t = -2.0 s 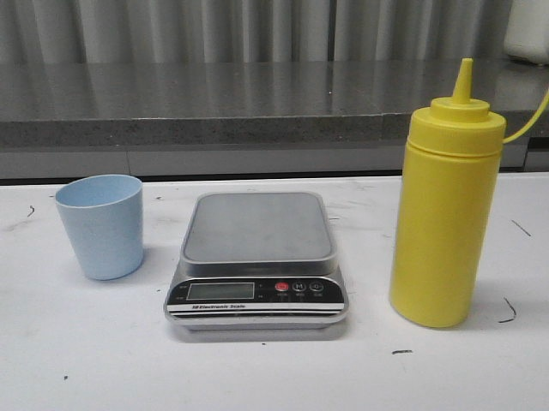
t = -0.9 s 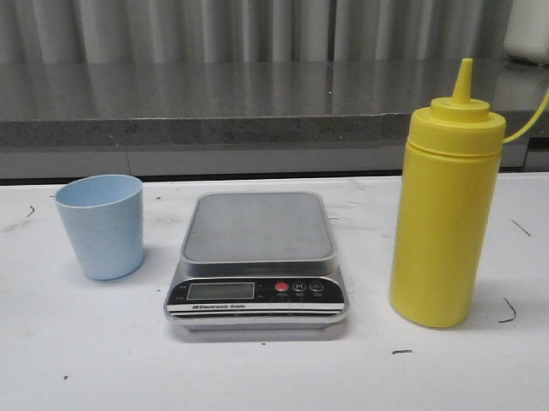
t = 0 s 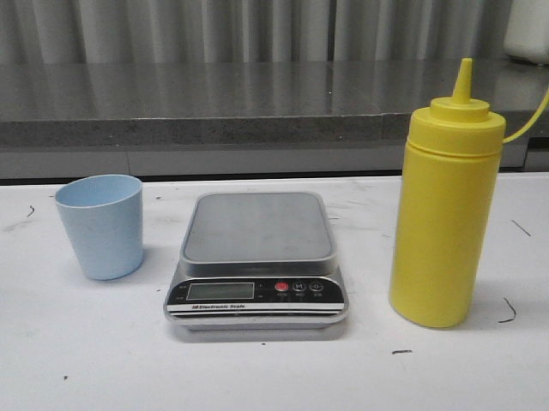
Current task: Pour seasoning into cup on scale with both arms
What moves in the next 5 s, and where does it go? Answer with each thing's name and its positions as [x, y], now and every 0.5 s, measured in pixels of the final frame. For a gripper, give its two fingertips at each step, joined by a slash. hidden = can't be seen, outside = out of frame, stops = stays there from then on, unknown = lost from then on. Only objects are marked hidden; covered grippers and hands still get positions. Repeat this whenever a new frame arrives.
light blue cup: [101, 226] [101, 226] [101, 226] [101, 226] [101, 226] [101, 226] [101, 226] [101, 226] [102, 225] [103, 224] [127, 136]
robot's left gripper: outside outside outside outside outside outside outside/[47, 82] [51, 171]/[90, 175] [61, 204]/[94, 208] [78, 208]/[81, 209] [85, 122]/[87, 122]

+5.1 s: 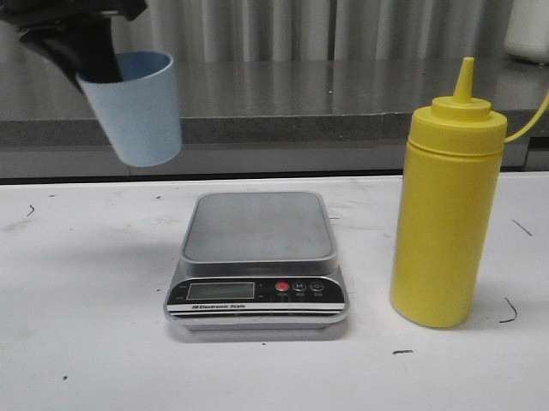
light blue cup: [135, 107] [239, 116] [252, 173] stops
robot's left gripper: [111, 88]/[114, 88] [221, 104]/[223, 104] [228, 160]/[230, 161] [216, 152]/[244, 157] outside outside outside stops
robot's right gripper: outside outside outside outside outside outside outside outside outside outside [516, 198]/outside

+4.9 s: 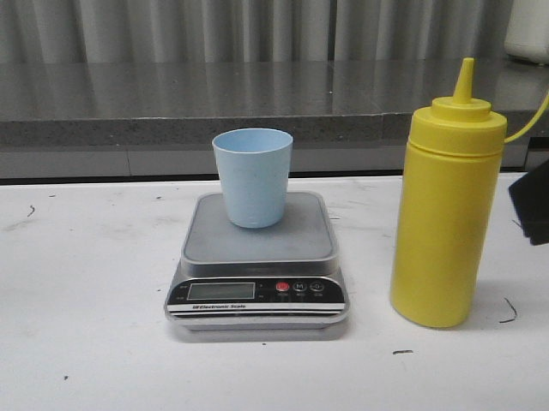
yellow squeeze bottle: [445, 208] [445, 208] [446, 208] [449, 197] [444, 146] [408, 60] [402, 48] [396, 52] [390, 49] [393, 47] [424, 76]
robot's right gripper: [541, 186]/outside [472, 223]/[541, 204] [407, 207]/[472, 196] [400, 231]/[450, 223] [412, 175]/[464, 171] [373, 76]/[419, 58] [394, 82]/[414, 47] [415, 110]/[406, 67] [414, 71]/[394, 28] [416, 72]/[398, 29] [423, 113]/[440, 71]

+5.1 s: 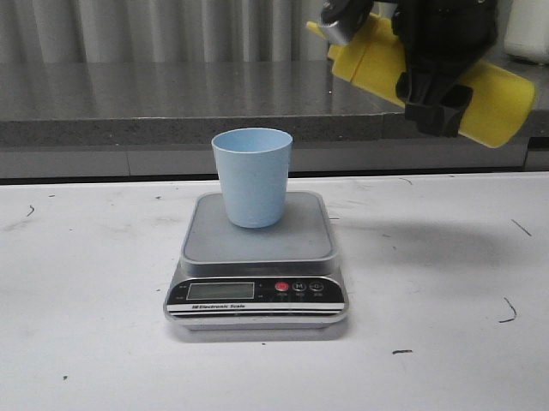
yellow squeeze bottle: [427, 80] [518, 22] [547, 51] [523, 87] [478, 122] [462, 151] [456, 164] stops
robot's right gripper: [430, 115]/[449, 74] [499, 36]/[543, 10] [517, 78]/outside [488, 114]/[536, 108] [431, 151]/[471, 145] [417, 186]/[455, 179] [419, 190]/[468, 184] [476, 209]/[541, 206] outside outside outside

